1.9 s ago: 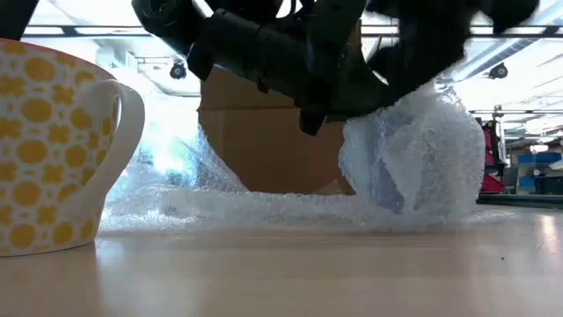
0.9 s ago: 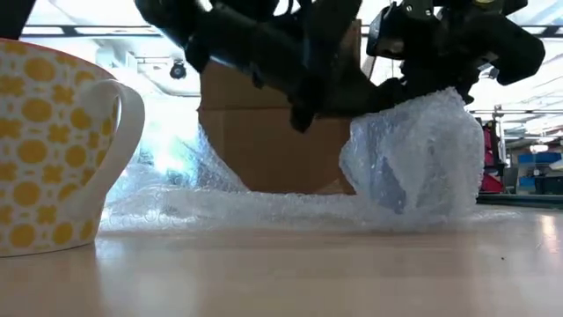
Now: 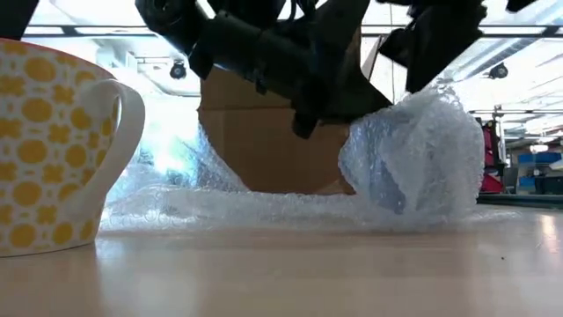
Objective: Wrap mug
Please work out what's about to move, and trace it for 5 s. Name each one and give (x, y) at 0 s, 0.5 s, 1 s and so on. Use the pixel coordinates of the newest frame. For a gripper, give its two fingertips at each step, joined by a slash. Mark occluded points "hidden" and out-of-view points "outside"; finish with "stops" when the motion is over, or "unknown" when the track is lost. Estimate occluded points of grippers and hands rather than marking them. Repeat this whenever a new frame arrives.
bubble-wrapped mug: (413, 155) (413, 155) (413, 155) (412, 155) (406, 152) (399, 151) (394, 151) (394, 147) (390, 140) (386, 140) (384, 142)
left gripper: (405, 118)/(399, 111) (405, 118)/(399, 111) (406, 117)/(401, 110) (407, 113)/(402, 107) (403, 114)/(398, 107) (398, 116)/(393, 109) (409, 83)/(403, 76) (412, 95)/(406, 86) (400, 98)/(395, 89) (392, 103)/(387, 95) (389, 107)/(384, 98)
right gripper: (410, 92)/(382, 52) (459, 107)/(435, 85) (479, 150)/(457, 132) (424, 117)/(401, 90) (434, 107)/(410, 82) (427, 100)/(401, 78) (427, 100)/(402, 76) (436, 102)/(415, 77) (442, 111)/(421, 83) (434, 101)/(407, 76) (441, 126)/(417, 102)

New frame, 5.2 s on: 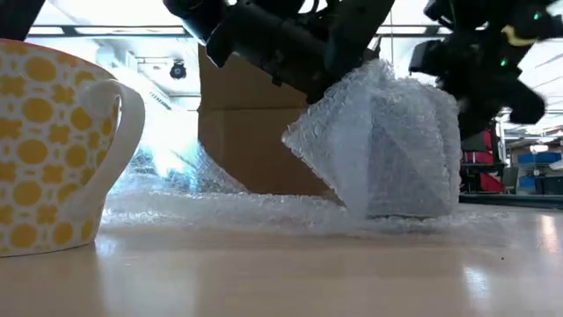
bubble-wrapped mug: (384, 142) (380, 144) (373, 147) (376, 147) (375, 148) (362, 148) (365, 148) (367, 149) (372, 148) (384, 144) (400, 150)
left gripper: (389, 107)/(384, 98) (384, 109)/(380, 100) (389, 76)/(385, 66) (374, 108)/(377, 97) (369, 120)/(374, 109) (355, 119)/(361, 108) (358, 117)/(363, 106) (356, 118)/(362, 107) (358, 112)/(363, 101) (369, 93)/(372, 81) (362, 107)/(379, 88)
right gripper: (450, 148)/(431, 123) (414, 100)/(383, 69) (413, 100)/(384, 68) (420, 108)/(390, 64) (417, 102)/(377, 63) (410, 101)/(368, 68) (420, 101)/(376, 67) (410, 104)/(370, 67) (404, 108)/(364, 67) (413, 110)/(365, 67) (382, 86)/(350, 42)

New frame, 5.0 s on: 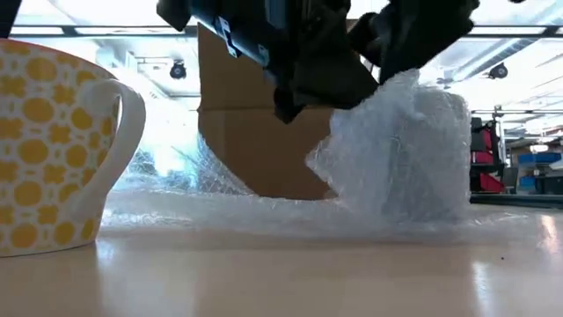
bubble-wrapped mug: (400, 150) (400, 151) (404, 150) (384, 151) stops
left gripper: (362, 107)/(379, 88) (357, 111)/(371, 94) (344, 115)/(354, 101) (344, 114)/(356, 98) stops
right gripper: (382, 86)/(350, 42) (408, 117)/(363, 78) (405, 119)/(350, 85) (391, 97)/(341, 61) (387, 92)/(341, 53) (384, 104)/(344, 64) (372, 87)/(339, 45) (387, 110)/(343, 69) (412, 116)/(360, 78) (391, 117)/(349, 79) (371, 98)/(342, 54)

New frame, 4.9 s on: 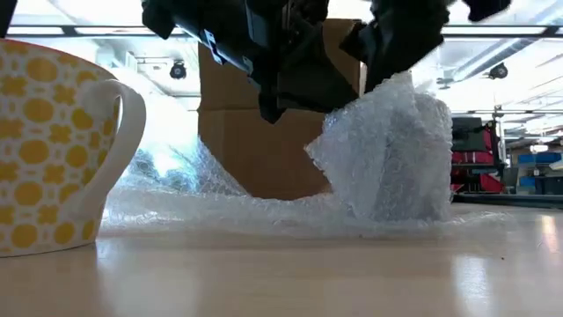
right gripper: (367, 93)/(342, 48) (387, 119)/(343, 79) (384, 112)/(340, 74) (381, 104)/(337, 68) (378, 97)/(334, 63) (384, 112)/(339, 75) (388, 122)/(342, 83) (389, 123)/(343, 84) (391, 125)/(345, 86) (391, 103)/(350, 64) (392, 116)/(347, 74)

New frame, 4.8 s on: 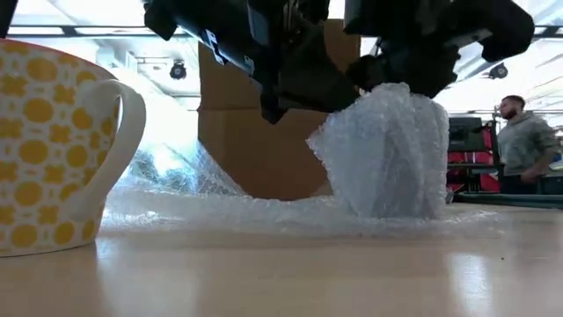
bubble-wrapped mug: (383, 153) (385, 153) (385, 153) (387, 153) (387, 153) (386, 155) (384, 154) (387, 154) (396, 106) (406, 37) (315, 42)
left gripper: (347, 113)/(362, 96) (348, 112)/(362, 96) (347, 113)/(362, 97) (348, 112)/(362, 96) (349, 113)/(363, 98) (349, 114)/(363, 100) (351, 113)/(366, 100) (358, 109)/(370, 97) (325, 78)/(336, 63) (257, 35)/(268, 17) (235, 33)/(246, 17)
right gripper: (394, 114)/(348, 73) (390, 119)/(344, 76) (405, 102)/(359, 60) (400, 121)/(352, 78) (397, 112)/(345, 69) (395, 120)/(347, 75) (387, 110)/(348, 65) (419, 157)/(362, 99) (439, 117)/(375, 70) (440, 23)/(383, 0) (321, 48)/(295, 22)

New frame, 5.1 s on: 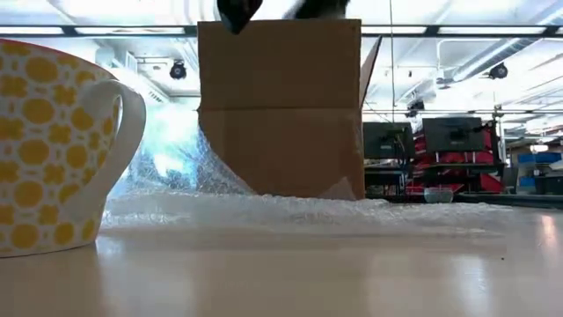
clear bubble wrap sheet: (268, 203) (268, 203) (268, 203) (268, 203) (268, 204) (271, 207) (283, 209) (304, 206) (315, 200) stops
left gripper: (235, 33)/(245, 18) (232, 35)/(243, 19) (229, 36)/(239, 21) (214, 48)/(210, 37) (173, 92)/(151, 91) (124, 143)/(103, 145) (87, 166)/(77, 166) (91, 165)/(80, 166) (114, 158)/(93, 161) (117, 143)/(81, 157) (148, 148)/(110, 180)
right gripper: (321, 48)/(295, 22) (315, 67)/(288, 41) (312, 66)/(281, 40) outside (385, 52)/(364, 33) (382, 133)/(363, 122) (406, 210)/(388, 207) (490, 199)/(469, 191) (515, 179)/(495, 168) (494, 173)/(480, 163) (561, 192)/(554, 176)

